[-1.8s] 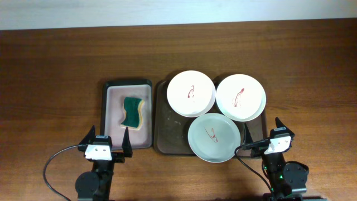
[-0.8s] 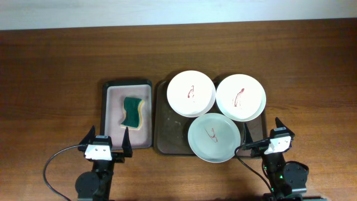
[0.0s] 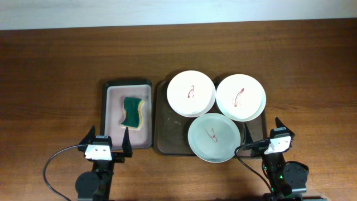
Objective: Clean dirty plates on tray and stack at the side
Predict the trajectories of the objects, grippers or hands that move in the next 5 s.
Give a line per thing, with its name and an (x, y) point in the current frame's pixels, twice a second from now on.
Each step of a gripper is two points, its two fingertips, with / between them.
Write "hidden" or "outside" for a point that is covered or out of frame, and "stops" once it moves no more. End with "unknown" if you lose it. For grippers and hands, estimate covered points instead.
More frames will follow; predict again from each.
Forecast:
pale blue plate: (214, 137) (214, 137) (214, 137) (214, 137) (214, 137) (214, 137) (213, 137) (210, 137) (208, 138) stops
green and yellow sponge: (132, 113) (132, 113) (132, 113) (132, 113) (132, 114) (133, 117) (134, 119) (133, 120) (133, 121) (133, 121) (141, 130)
robot's left gripper: (95, 127)/(125, 129) (96, 130)/(126, 131) (96, 122)/(126, 122) (101, 114)/(130, 113) (123, 110)/(143, 110) (135, 115)/(135, 115) (132, 120)/(132, 120) (132, 122)/(132, 122) (132, 122)/(132, 122) (132, 122)/(132, 122) (141, 132)/(141, 132)
robot's right gripper: (245, 124)/(274, 119) (246, 124)/(274, 120) (247, 121)/(276, 119) (243, 117)/(271, 115) (240, 118)/(268, 116) (240, 118)/(268, 116) (237, 125)/(257, 125) (236, 136)/(240, 136) (230, 137)/(231, 137) stops

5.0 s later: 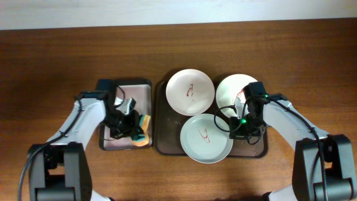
pale blue plate: (206, 138) (206, 138) (206, 138) (206, 138) (206, 138) (206, 138) (206, 138) (202, 140) (201, 140) (209, 134) (218, 125)
green and yellow sponge: (141, 130) (138, 123) (134, 118) (130, 111) (149, 108) (191, 121) (210, 132) (196, 135) (173, 121) (148, 119) (133, 119)
robot's left gripper: (141, 132)/(141, 132) (139, 126)/(139, 125) (139, 125)/(139, 125) (129, 112)/(129, 112) (140, 105)/(140, 105) (193, 122)/(193, 122) (211, 133)/(211, 133) (192, 136)/(192, 136) (173, 121)/(173, 121) (131, 112)/(131, 112) (133, 121)/(134, 121)
robot's right gripper: (230, 137)/(230, 137) (230, 137)/(230, 137) (230, 137)/(230, 137) (230, 137)/(231, 137) (230, 137)/(230, 137) (230, 137)/(230, 137) (230, 137)/(230, 137) (227, 138)/(227, 138) (226, 138)/(232, 138) (227, 142)/(227, 142) (254, 118)/(254, 118)

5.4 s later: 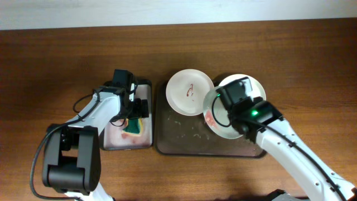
pale blue plate: (228, 112) (223, 104) (239, 98) (245, 102) (236, 103) (234, 97) (271, 97) (294, 106) (295, 118) stops
robot's left gripper: (121, 115)/(144, 113) (130, 111)/(136, 111) (124, 106)/(142, 105) (126, 123)/(144, 121) (134, 127)/(135, 126) (128, 127)/(142, 126) stops
robot's right gripper: (250, 107)/(250, 107) (247, 98)/(247, 98) (258, 96)/(258, 96) (280, 110)/(280, 110) (262, 103)/(262, 103) (257, 96)/(257, 96) (291, 106)/(291, 106) (320, 132)/(320, 132) (281, 100)/(283, 101) (270, 97)/(270, 97) (267, 98)/(267, 99)

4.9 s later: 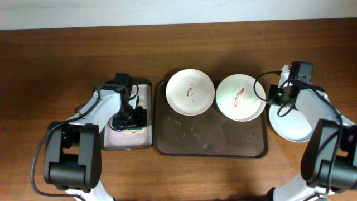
pale pink plate: (190, 92) (185, 94) (184, 94) (183, 99) (181, 107) (182, 114) (184, 117) stops
pale green plate: (241, 98) (234, 97) stops
green and yellow sponge: (134, 118) (134, 118) (133, 118) (133, 118) (133, 118) (133, 118) (133, 119) (133, 118) (133, 115) (132, 113) (125, 105)
robot's left gripper: (126, 127)/(144, 125) (126, 127)/(144, 125) (125, 127)/(143, 125) (125, 127)/(144, 125) (125, 127)/(144, 125) (125, 126)/(144, 125) (125, 126)/(144, 125) (128, 119)/(142, 118) (124, 113)/(139, 111) (130, 113)/(131, 113) (127, 98)/(128, 98)
robot's right gripper: (272, 97)/(272, 97) (259, 96)/(260, 96) (255, 87)/(261, 87) (202, 105)/(212, 106) (196, 108)/(204, 111) (200, 131)/(206, 132) (208, 116)/(210, 116) (205, 120)/(205, 120) stops

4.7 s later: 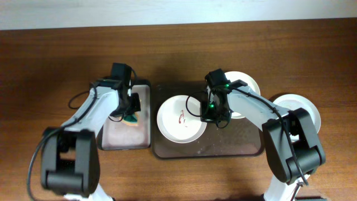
green and yellow sponge: (131, 112) (120, 98) (122, 101) (128, 108) (142, 112) (179, 110) (182, 117) (176, 115) (182, 116) (180, 117) (158, 112)
robot's left gripper: (129, 110)/(130, 110) (117, 95)/(117, 94) (114, 98)/(115, 98) (123, 103)/(123, 103) (141, 110)/(142, 110) (181, 111)/(182, 111) (182, 118)/(183, 118) (168, 112)/(169, 112) (186, 118)/(187, 118) (173, 117)/(173, 117) (152, 110)/(152, 110)

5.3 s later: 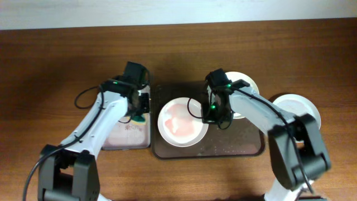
pale pink plate: (183, 122) (196, 107) (194, 101) (204, 93) (247, 94) (293, 109) (295, 119) stops
pale green plate: (235, 95) (235, 95) (235, 95) (235, 95) (235, 95) (235, 95) (232, 99) (227, 109) (215, 115) (202, 114) (201, 111)
green and yellow sponge: (139, 111) (128, 118) (129, 123) stops
robot's left gripper: (138, 108)/(138, 108) (126, 116)/(126, 116) (126, 121)/(126, 121) (126, 121)/(126, 121) (126, 121)/(126, 121) (126, 121)/(126, 121) (126, 121)/(126, 121) (126, 122)/(126, 122) (126, 122)/(126, 122) (126, 122)/(126, 122) (123, 118)/(130, 116)
robot's right gripper: (206, 121)/(206, 121) (228, 102)/(228, 102) (213, 94)/(213, 94) (218, 93)/(218, 93) (272, 100)/(272, 100) (320, 125)/(320, 126) (300, 109)/(306, 116) (251, 110)/(259, 113) (230, 123)/(231, 123) (225, 106)/(228, 106) (223, 115)/(223, 115)

